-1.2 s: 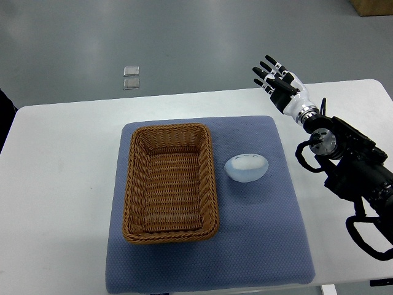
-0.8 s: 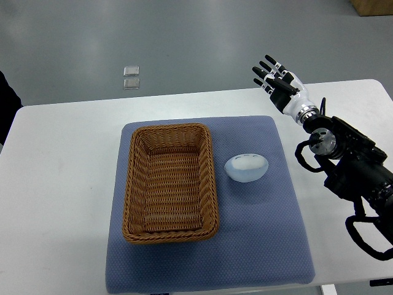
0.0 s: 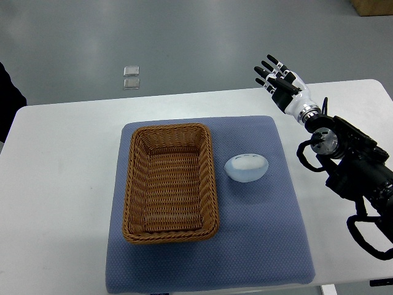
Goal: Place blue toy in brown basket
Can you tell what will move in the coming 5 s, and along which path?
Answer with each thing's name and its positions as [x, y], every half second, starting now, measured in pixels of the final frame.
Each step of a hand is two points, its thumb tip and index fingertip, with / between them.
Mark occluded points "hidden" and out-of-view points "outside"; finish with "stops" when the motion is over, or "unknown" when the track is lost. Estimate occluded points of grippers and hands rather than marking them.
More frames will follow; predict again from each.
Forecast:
blue plush toy: [246, 168] [246, 168] [246, 168] [246, 168] [246, 168] [246, 168] [246, 169] [247, 172] [250, 163] [239, 135] [191, 137]
five-fingered robot hand: [255, 68]/[268, 56] [263, 57]/[278, 41] [255, 68]/[259, 36] [247, 98]/[231, 55] [253, 142]/[219, 108] [259, 166]/[223, 138] [259, 178]/[228, 153] [252, 182]/[229, 165] [251, 168]/[233, 155] [240, 140]/[223, 127] [192, 143]/[173, 128]

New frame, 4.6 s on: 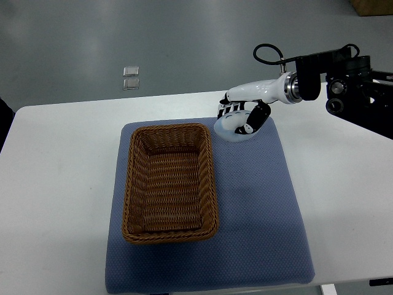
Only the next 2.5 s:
blue plush toy: [235, 126] [174, 141] [155, 175] [156, 203] [157, 214] [157, 213]
five-fingered robot hand: [236, 132]/[219, 118] [175, 147]/[156, 131] [160, 184]/[135, 166] [161, 165]/[129, 134] [164, 115]/[145, 72] [203, 45]/[209, 18]

